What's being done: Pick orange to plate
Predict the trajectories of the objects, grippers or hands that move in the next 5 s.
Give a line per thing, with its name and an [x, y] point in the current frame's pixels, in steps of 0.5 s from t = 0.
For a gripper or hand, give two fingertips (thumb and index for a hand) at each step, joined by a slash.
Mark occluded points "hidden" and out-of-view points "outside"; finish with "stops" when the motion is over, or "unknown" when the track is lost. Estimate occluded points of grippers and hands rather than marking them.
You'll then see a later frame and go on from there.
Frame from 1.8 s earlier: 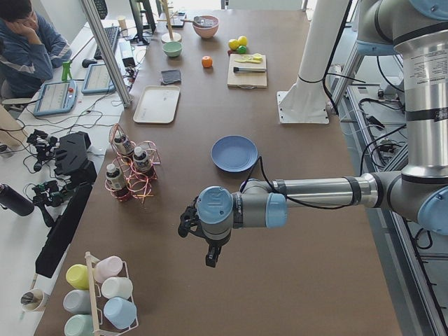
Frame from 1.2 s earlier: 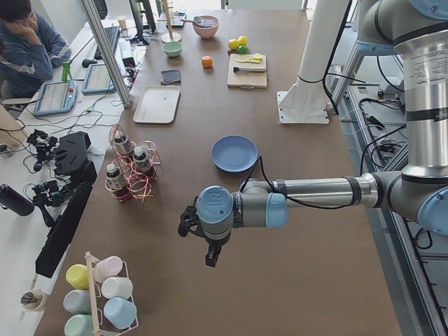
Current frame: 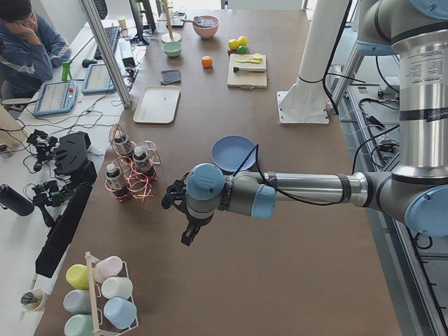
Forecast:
blue plate: [234, 153] [234, 153] [234, 153] [234, 153] [234, 153] [234, 153] [234, 153] [234, 153] [225, 131] [215, 105] [209, 102]
robot's left gripper: [190, 239]/[204, 217] [186, 234]/[201, 212] [189, 220]/[199, 197] [206, 201]/[212, 180] [222, 186]/[225, 168] [227, 177]/[229, 163] [229, 174]/[230, 167] [229, 173]/[229, 172] [226, 156]/[226, 155] [214, 123]/[214, 122] [209, 116]/[209, 115]
robot's right gripper: [226, 8]/[226, 2] [225, 8]/[224, 3] [222, 10]/[221, 6] [215, 19]/[216, 13] [214, 28]/[215, 21] [214, 30]/[215, 24] stops

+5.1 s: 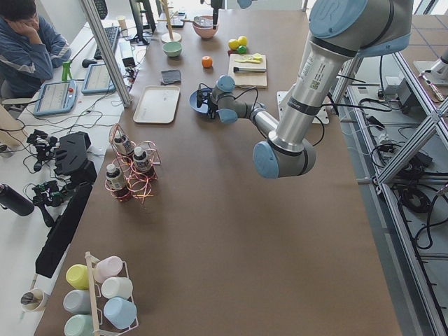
human hand on the left: [11, 24]/[8, 20] [12, 23]/[8, 19] [12, 23]/[8, 19] [12, 23]/[8, 19] [12, 23]/[8, 19] [12, 23]/[8, 19] [12, 22]/[11, 17] [14, 22]/[17, 15] [14, 22]/[19, 15] [13, 22]/[18, 15] [13, 24]/[14, 17]
human hand on the right: [36, 14]/[29, 18] [37, 14]/[30, 18] [38, 14]/[31, 18] [37, 14]/[31, 18] [37, 14]/[30, 18] [36, 13]/[30, 17] [34, 13]/[29, 14] [32, 13]/[27, 10] stops
robot's left gripper: [208, 116]/[208, 115] [210, 120]/[211, 111] [198, 148]/[201, 131] [177, 206]/[187, 187] [181, 246]/[193, 223] [199, 265]/[209, 239] [200, 264]/[210, 238] [201, 264]/[210, 238] [201, 264]/[210, 238] [201, 264]/[210, 238] [201, 258]/[210, 232]
robot's right gripper: [214, 32]/[215, 25] [214, 33]/[214, 26] [211, 38]/[210, 31] [210, 40]/[210, 33] [210, 41]/[210, 34] [210, 44]/[210, 37] [204, 60]/[205, 53] [203, 66]/[204, 59] stops

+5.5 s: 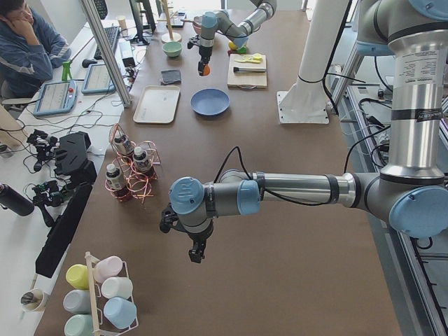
orange: [204, 70] [208, 85] [212, 99] stops
human hand on the left: [12, 25]/[11, 19] [12, 25]/[12, 19] [13, 25]/[13, 19] [13, 25]/[14, 19] [13, 25]/[14, 19] [11, 25]/[13, 19] [10, 25]/[11, 18] [13, 23]/[15, 16] [19, 21]/[21, 13] [23, 20]/[26, 10] [22, 20]/[25, 9]
robot's right gripper: [201, 78]/[205, 72] [203, 99]/[209, 93] [209, 107]/[214, 100] [208, 108]/[213, 101] [203, 103]/[209, 94] [194, 70]/[199, 62] [203, 31]/[203, 23] [217, 10]/[215, 3] [229, 8]/[228, 3] stops

